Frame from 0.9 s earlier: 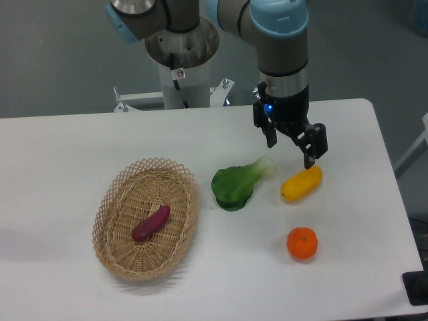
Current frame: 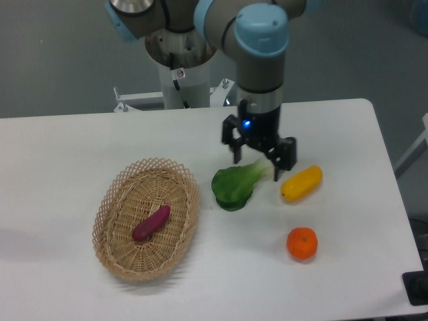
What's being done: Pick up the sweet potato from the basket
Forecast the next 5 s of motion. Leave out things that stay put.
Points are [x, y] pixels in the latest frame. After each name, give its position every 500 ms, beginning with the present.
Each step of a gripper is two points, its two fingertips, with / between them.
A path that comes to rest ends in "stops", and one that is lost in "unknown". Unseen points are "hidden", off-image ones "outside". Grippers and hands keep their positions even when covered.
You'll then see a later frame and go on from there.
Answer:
purple sweet potato: [151, 223] [151, 223] [151, 223] [151, 223] [151, 223] [148, 221] [148, 222] [177, 235] [241, 220] [290, 202] [302, 194]
gripper: [279, 178]/[242, 162] [214, 195]/[178, 181] [175, 208]/[146, 188] [164, 222]/[138, 201] [165, 223]/[139, 203] [158, 219]/[148, 211] [157, 217]/[153, 214] [180, 232]/[175, 229] [257, 219]/[252, 216] [304, 194]/[298, 191] [315, 187]/[309, 184]

